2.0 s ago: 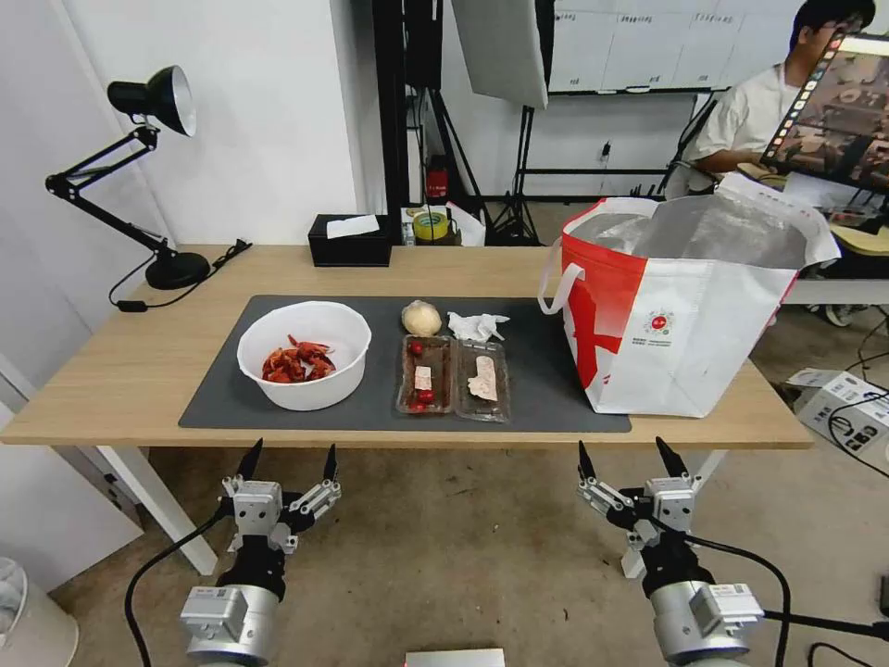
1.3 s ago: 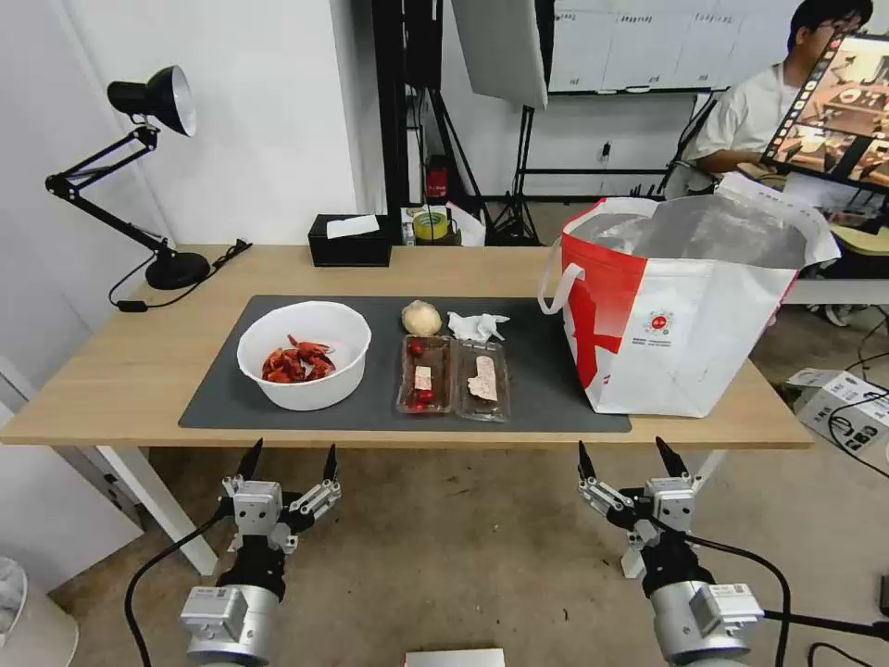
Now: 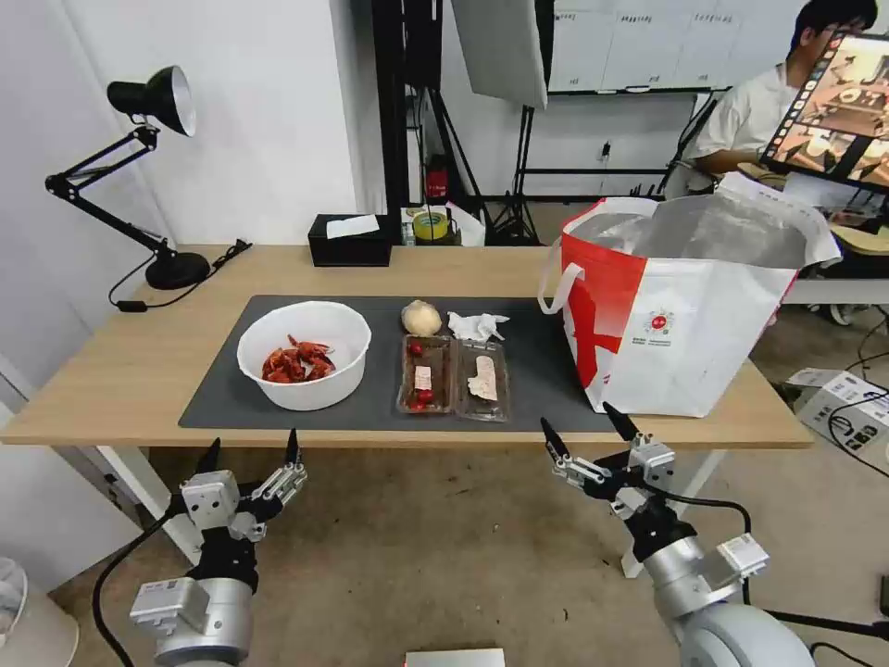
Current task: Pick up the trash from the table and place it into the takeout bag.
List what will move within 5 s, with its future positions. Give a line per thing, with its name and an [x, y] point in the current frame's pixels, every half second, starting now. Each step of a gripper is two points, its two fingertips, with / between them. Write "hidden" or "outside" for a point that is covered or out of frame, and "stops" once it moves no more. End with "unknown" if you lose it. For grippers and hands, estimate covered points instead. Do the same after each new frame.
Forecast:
robot's left gripper: [215, 445]/[294, 432] [245, 433]/[323, 435] [249, 435]/[326, 439] [246, 436]/[323, 441] [247, 441]/[322, 444] [243, 452]/[317, 455] stops
robot's right gripper: [604, 410]/[542, 426] [614, 411]/[555, 414] [607, 416]/[553, 413] [561, 414]/[548, 376] [525, 405]/[535, 353] [509, 423]/[515, 371] [486, 428]/[492, 376] [475, 425]/[482, 373] [471, 420]/[480, 369] [472, 421]/[481, 371] [473, 427]/[483, 376]

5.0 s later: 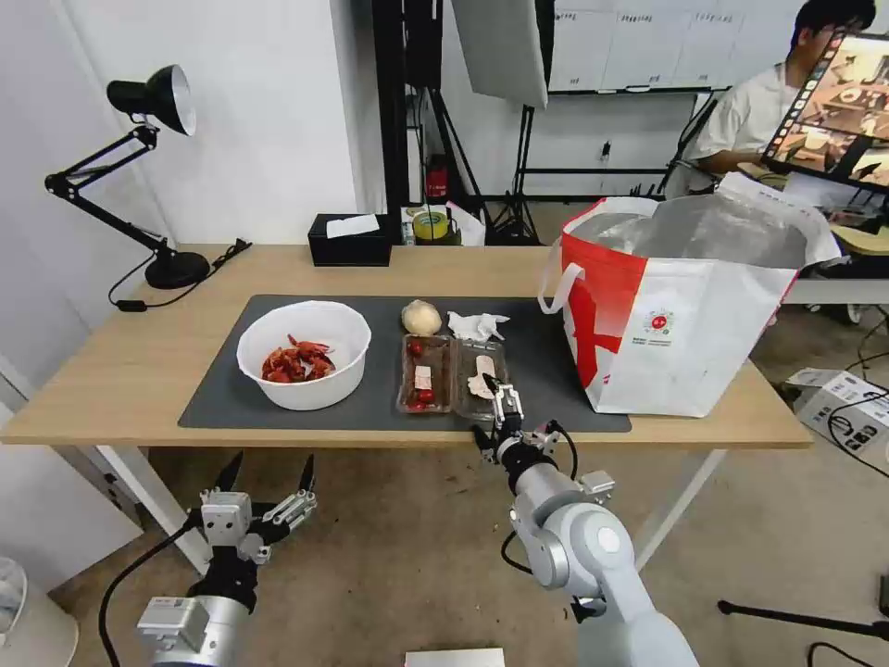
clear plastic clamshell container: [453, 378] [453, 378] [453, 378] [453, 377] [454, 372] [450, 368] [430, 371] stops
robot's right gripper: [473, 427]/[483, 376] [475, 425]/[485, 375] [476, 424]/[486, 373] [478, 419]/[488, 369] [490, 404]/[500, 354] [498, 385]/[508, 334] [448, 387]/[437, 335] [454, 373]/[435, 326] [459, 309]/[428, 315] [428, 316]/[423, 319] [417, 329]/[417, 329]

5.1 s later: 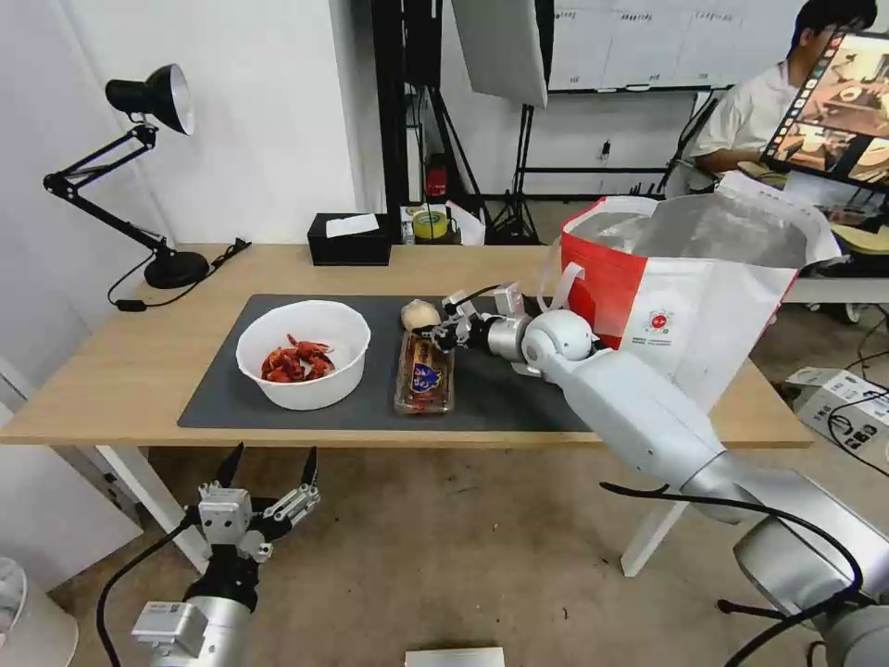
robot's left gripper: [240, 449]/[316, 450] [238, 448]/[314, 450] [269, 437]/[336, 436] [345, 406]/[376, 380] [359, 380]/[386, 354] [383, 396]/[412, 370] [387, 399]/[418, 371] [391, 393]/[422, 364] [392, 396]/[423, 366] [397, 395]/[427, 364] [399, 395]/[429, 364]
robot's right gripper: [416, 330]/[416, 330] [415, 341]/[415, 341] [411, 323]/[411, 323] [397, 330]/[397, 330] [395, 313]/[395, 313] [403, 309]/[403, 309] [408, 316]/[408, 316] [409, 318]/[409, 318] [412, 325]/[412, 325] [414, 336]/[414, 336] [413, 343]/[413, 343]

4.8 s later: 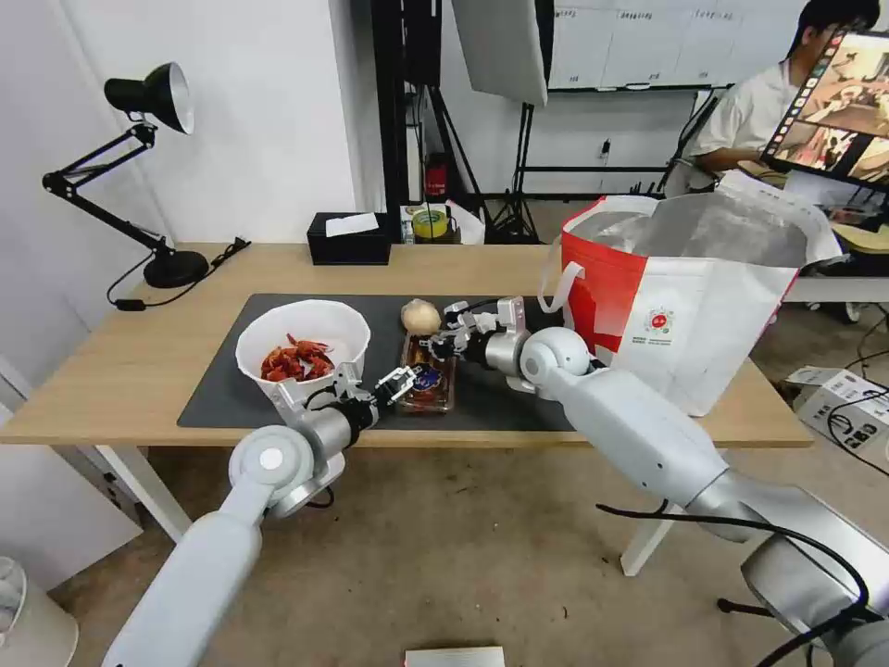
clear plastic clamshell container: [426, 372] [426, 372] [426, 372] [429, 372] [434, 371] [437, 368] [437, 353] [435, 334] [440, 297] [473, 248] [550, 195]
robot's left gripper: [398, 396]/[428, 365] [399, 396]/[429, 365] [399, 401]/[430, 371] [407, 395]/[432, 369] [417, 387]/[426, 378] [424, 386]/[424, 386] [421, 377]/[421, 376] [420, 355]/[420, 355] [420, 319]/[420, 319] [454, 270]/[454, 270] [525, 214]/[525, 213]
robot's right gripper: [413, 341]/[413, 341] [414, 343]/[414, 343] [413, 344]/[413, 344] [413, 343]/[413, 343] [414, 341]/[414, 341] [417, 338]/[417, 338] [430, 305]/[429, 306] [517, 303]/[491, 308] [603, 360]/[547, 371] [641, 419]/[576, 425] [640, 451]/[574, 455]

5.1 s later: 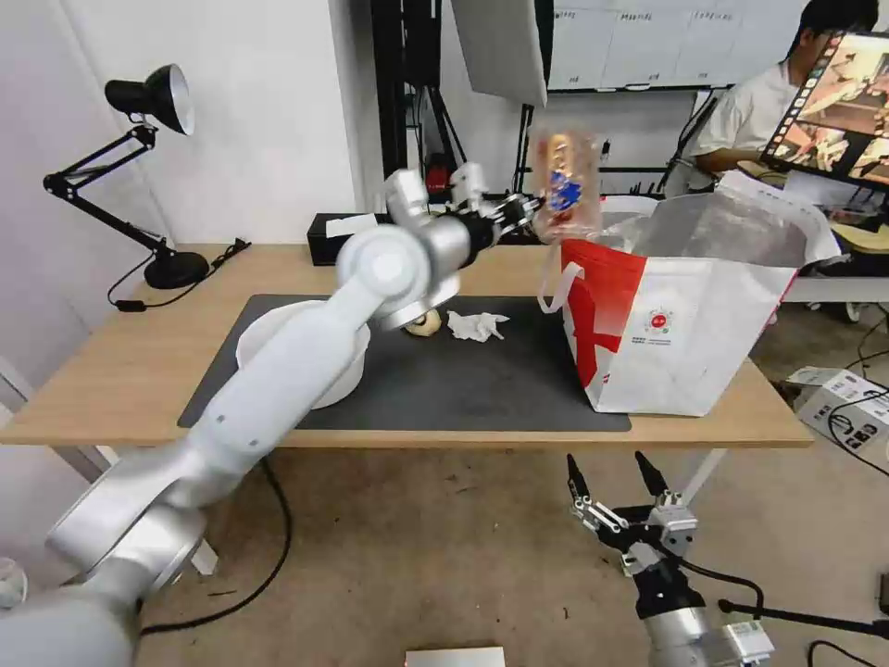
clear plastic clamshell container: [567, 185] [606, 192] [645, 200] hidden hidden hidden hidden hidden hidden hidden hidden
robot's left gripper: [542, 202]/[543, 202] [598, 185]/[599, 185] [630, 213]/[630, 213] [623, 217]/[653, 215] [526, 215]/[586, 209] [408, 229]/[466, 243] [327, 311]/[387, 325] [233, 386]/[305, 393] [226, 440]/[295, 446] [224, 438]/[293, 443] [236, 433]/[303, 440]
robot's right gripper: [637, 456]/[571, 459] [635, 458]/[570, 461] [637, 456]/[573, 457] [634, 456]/[570, 457] [632, 447]/[567, 450] [619, 444]/[555, 449] [608, 444]/[545, 449] [606, 454]/[541, 458] [616, 460]/[551, 468] [613, 461]/[549, 471] [582, 409]/[521, 425]

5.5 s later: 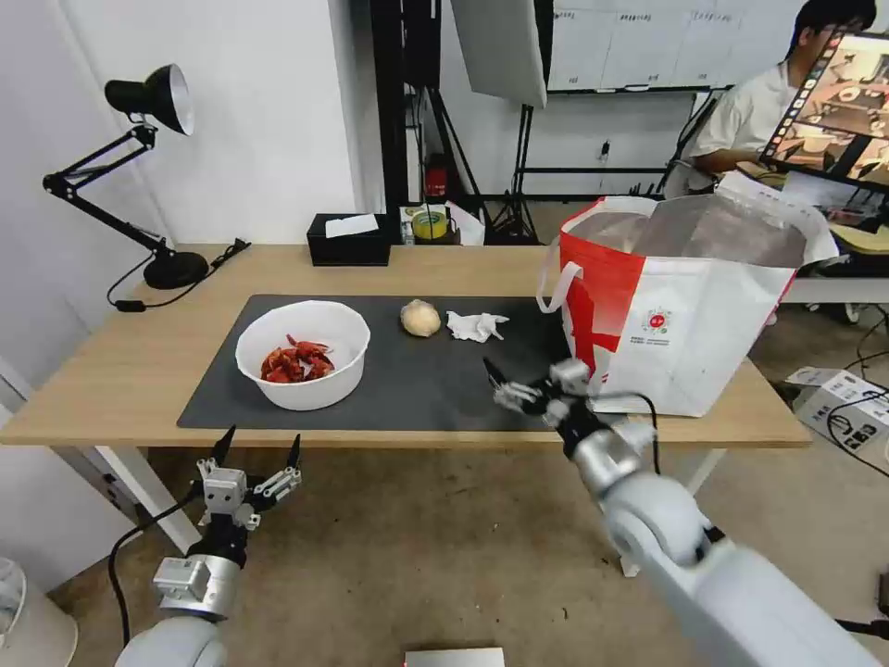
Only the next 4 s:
crumpled white tissue: [476, 327] [476, 327] [476, 327] [476, 327] [476, 327] [473, 325] [467, 318] [495, 263] [629, 200]
robot's right gripper: [539, 341]/[484, 359] [529, 305]/[476, 312] [514, 311]/[466, 312] [504, 317]/[458, 321] [501, 326]/[458, 329] [486, 328]/[467, 329] [474, 313]/[474, 313] [489, 277]/[488, 277] [653, 193]/[653, 193]

